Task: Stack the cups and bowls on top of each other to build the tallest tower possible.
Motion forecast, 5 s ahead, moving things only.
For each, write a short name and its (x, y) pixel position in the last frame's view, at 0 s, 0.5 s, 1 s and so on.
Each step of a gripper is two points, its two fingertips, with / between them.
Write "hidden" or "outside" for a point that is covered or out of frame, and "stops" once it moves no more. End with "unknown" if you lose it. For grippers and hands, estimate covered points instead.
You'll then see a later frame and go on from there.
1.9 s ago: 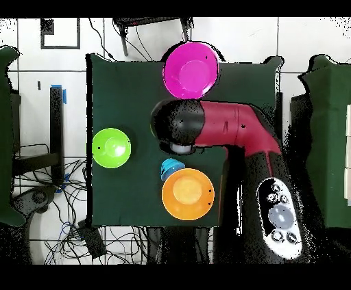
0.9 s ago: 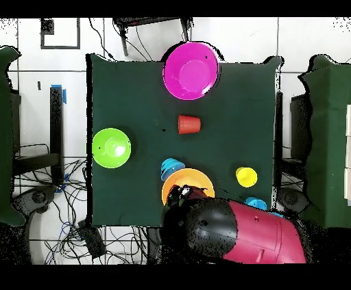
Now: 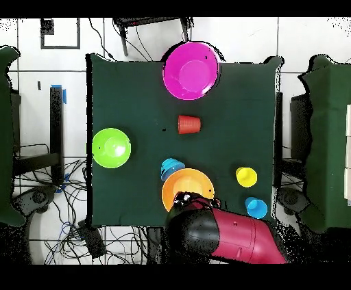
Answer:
gripper: (194, 194)/(207, 198) (196, 202)/(209, 204) (193, 204)/(205, 206) (198, 208)/(209, 210) (198, 216)/(209, 217) (196, 221)/(206, 222) (194, 225)/(205, 226) (193, 221)/(204, 222) (193, 218)/(203, 218) (191, 217)/(201, 218) (188, 216)/(198, 217)

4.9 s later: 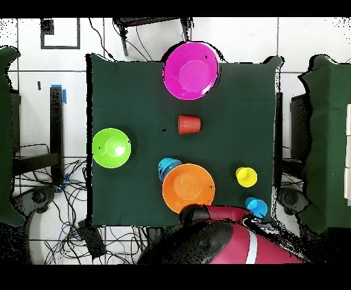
orange bowl: (189, 189) (190, 193) (192, 190) (194, 182) (196, 169) (196, 162) (196, 158) (195, 155) (193, 155) stops
blue ribbed cup: (170, 170) (169, 170) (169, 170) (169, 169) (168, 169) (168, 169) (168, 169) (168, 169) (167, 167) (165, 164) (164, 164)
gripper: (189, 216)/(198, 216) (186, 217)/(196, 218) (186, 214)/(196, 215) (188, 208)/(198, 209) (190, 194)/(200, 196) (188, 188)/(198, 190) (186, 182)/(196, 184) (186, 180)/(196, 182) (178, 180)/(188, 182) (167, 177)/(177, 179) (163, 178)/(173, 180)

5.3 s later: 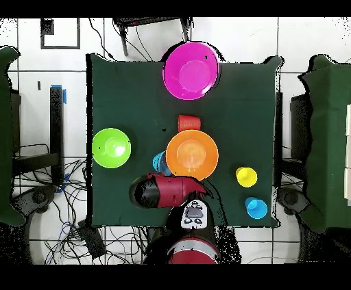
gripper: (162, 177)/(172, 180) (161, 175)/(171, 179) (159, 172)/(168, 176) (157, 166)/(167, 170) (162, 164)/(172, 169) (180, 164)/(189, 171) (182, 172)/(191, 177) (178, 170)/(187, 174) stops

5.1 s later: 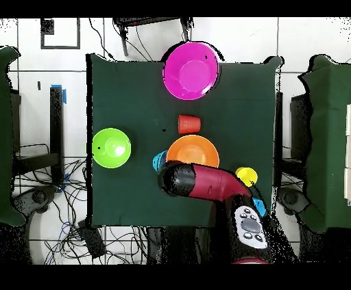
blue ribbed cup: (164, 164) (164, 164) (164, 163) (166, 161) (167, 160) (168, 159) (170, 158) (168, 157) (166, 158) stops
gripper: (177, 168)/(186, 173) (162, 167)/(172, 171) (159, 169)/(169, 173) (162, 168)/(171, 172) (163, 165)/(172, 169) (163, 165)/(172, 169) (166, 163)/(176, 168) (175, 158)/(185, 163) (176, 157)/(185, 162) (173, 161)/(183, 166) (175, 160)/(184, 165)

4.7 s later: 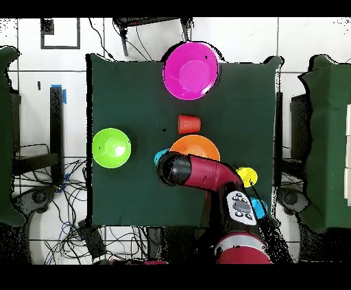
orange bowl: (194, 161) (192, 161) (186, 163) (182, 164) stops
blue ribbed cup: (166, 160) (165, 159) (159, 158) (155, 157) stops
gripper: (175, 160)/(184, 165) (173, 162)/(182, 166) (166, 164)/(175, 168) (162, 163)/(172, 167) (165, 163)/(175, 167) (166, 163)/(176, 167) (163, 157)/(173, 161) (158, 158)/(168, 162) (161, 160)/(170, 164) (166, 161)/(175, 165) (166, 164)/(176, 168)

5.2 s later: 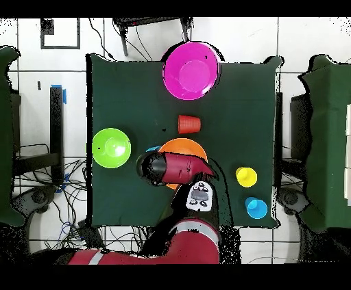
orange bowl: (182, 164) (182, 164) (182, 164) (181, 164) (181, 165) (175, 171) stops
gripper: (167, 165)/(176, 169) (171, 164)/(181, 169) (169, 168)/(178, 171) (164, 170)/(174, 174) (161, 164)/(170, 168) (162, 157)/(171, 162) (163, 157)/(172, 162) (162, 162)/(171, 166) (164, 164)/(173, 169) (169, 168)/(178, 173) (185, 175)/(194, 181)

